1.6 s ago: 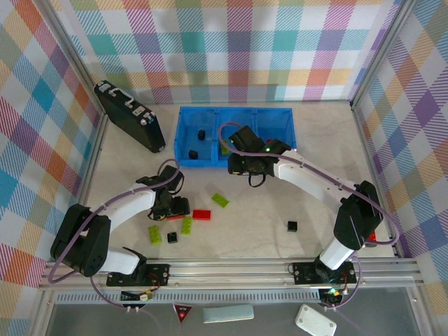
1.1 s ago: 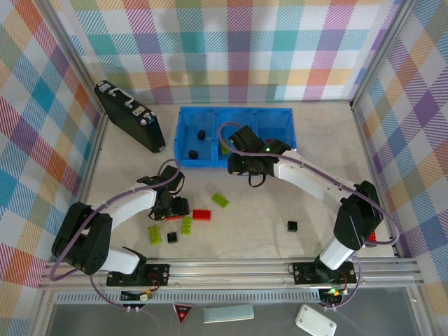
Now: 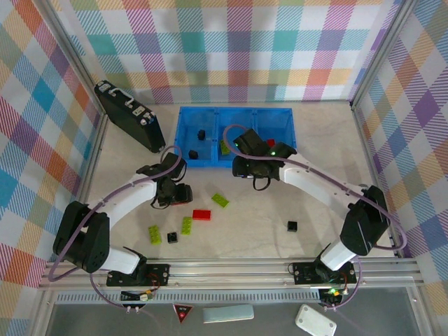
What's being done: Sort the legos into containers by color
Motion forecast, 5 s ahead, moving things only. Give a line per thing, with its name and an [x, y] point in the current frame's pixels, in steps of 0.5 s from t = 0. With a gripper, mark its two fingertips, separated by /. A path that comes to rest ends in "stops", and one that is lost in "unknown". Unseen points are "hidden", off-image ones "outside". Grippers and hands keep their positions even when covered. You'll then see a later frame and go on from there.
red lego brick: [179, 200] hidden hidden hidden hidden hidden hidden hidden hidden hidden [265, 153]
robot's left gripper: [172, 201]/[187, 199] [192, 182]/[207, 182] [229, 165]/[243, 167] [262, 154]/[274, 161] [277, 142]/[285, 154] [270, 141]/[276, 154] [265, 139]/[270, 154] [265, 139]/[270, 156] [264, 142]/[271, 158] [255, 148]/[267, 161] [224, 155]/[240, 162]
robot's right gripper: [238, 169]/[249, 169] [263, 175]/[274, 177] [297, 180]/[309, 185] [303, 184]/[314, 189] [307, 187]/[318, 192] [309, 188]/[321, 194] [309, 188]/[320, 194] [309, 188]/[320, 194] [304, 189]/[316, 195] [294, 193]/[306, 197] [271, 192]/[283, 194]

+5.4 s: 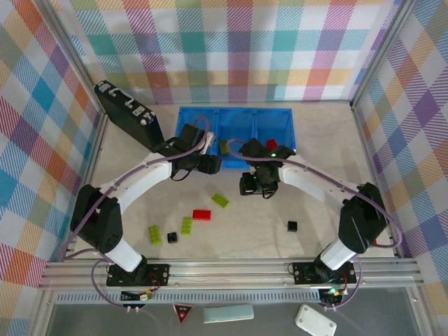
lime green lego brick: [220, 200] [220, 200] [220, 200] [220, 200] [219, 199] [217, 196] [215, 192] [224, 171] [232, 150] stops
robot's left gripper: [199, 159]/[216, 164] [171, 161]/[188, 163] [153, 167]/[171, 168] [152, 171]/[171, 173] stops
robot's right gripper: [245, 192]/[257, 192] [221, 195]/[232, 192] [213, 199]/[224, 194] [215, 202]/[225, 197] [216, 203]/[224, 199] [216, 203]/[224, 199] [211, 193]/[219, 189] [218, 173]/[227, 170] [229, 147]/[238, 146] stops

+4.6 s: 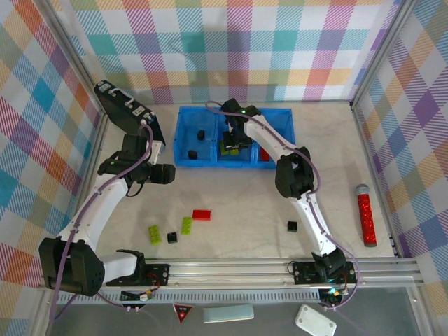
robot's left gripper: [152, 171]/[170, 173] [153, 171]/[171, 173] [153, 171]/[172, 173] [153, 173]/[171, 173] [153, 183]/[170, 180] [161, 205]/[178, 202] [163, 225]/[180, 221] [163, 238]/[176, 235] [167, 238]/[177, 236] [168, 238]/[176, 236] [172, 227]/[181, 225]
robot's right gripper: [230, 149]/[238, 148] [229, 147]/[238, 146] [229, 147]/[238, 145] [231, 140]/[241, 139] [235, 149]/[245, 147] [238, 155]/[248, 154] [241, 163]/[250, 162] [241, 165]/[251, 164] [241, 165]/[250, 164] [241, 165]/[250, 165] [243, 169]/[252, 168]

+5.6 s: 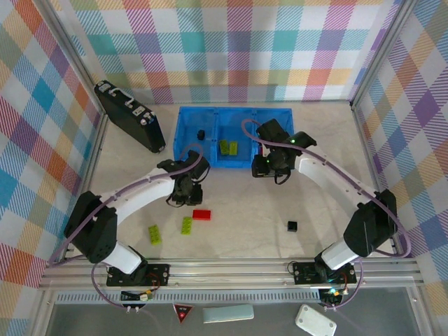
small black lego brick: [192, 202] [195, 185] hidden [195, 142] stops
robot's left gripper: [186, 200]/[195, 200] [191, 168]/[199, 168] [192, 141]/[200, 141] [190, 141]/[197, 141] [191, 144]/[198, 144] [191, 143]/[199, 143] [190, 144]/[199, 144] [185, 136]/[195, 135] [168, 144]/[178, 143] [151, 154]/[161, 153] [152, 157]/[162, 157]
robot's right gripper: [256, 173]/[266, 173] [268, 178]/[278, 178] [272, 180]/[283, 180] [273, 181]/[283, 181] [274, 181]/[284, 181] [274, 181]/[285, 181] [275, 181]/[285, 182] [267, 188]/[277, 188] [240, 195]/[250, 194] [211, 202]/[224, 201] [196, 206]/[215, 207]

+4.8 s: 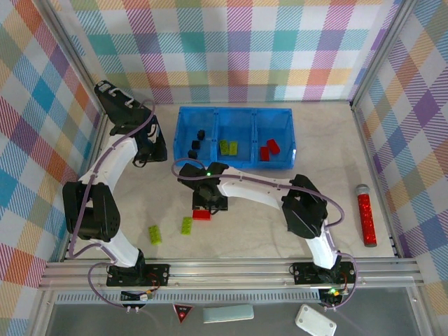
red lego brick: [202, 215] [202, 215] [202, 215] [202, 215] [205, 215] [217, 213] [235, 200] [253, 176] [265, 150] [269, 135] [270, 133]
robot's right gripper: [201, 206]/[219, 206] [192, 209]/[213, 210] [193, 213]/[213, 215] [195, 215]/[211, 216] [197, 215]/[213, 217] [208, 213]/[225, 213] [226, 202]/[242, 201] [246, 179]/[262, 179] [259, 145]/[274, 147] [262, 131]/[277, 133] [266, 131]/[280, 133]

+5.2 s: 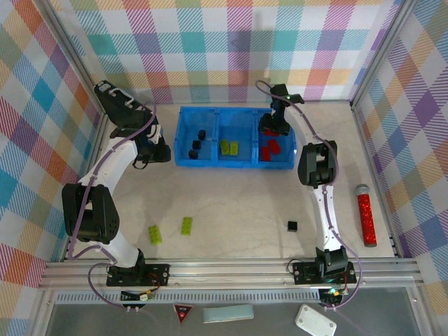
robot's right gripper: [265, 131]/[278, 133] [263, 129]/[279, 132] [264, 123]/[280, 126] [269, 125]/[286, 129] [277, 152]/[295, 155] [283, 189]/[300, 193] [282, 214]/[299, 217] [284, 225]/[299, 228] [285, 225]/[297, 228] stops

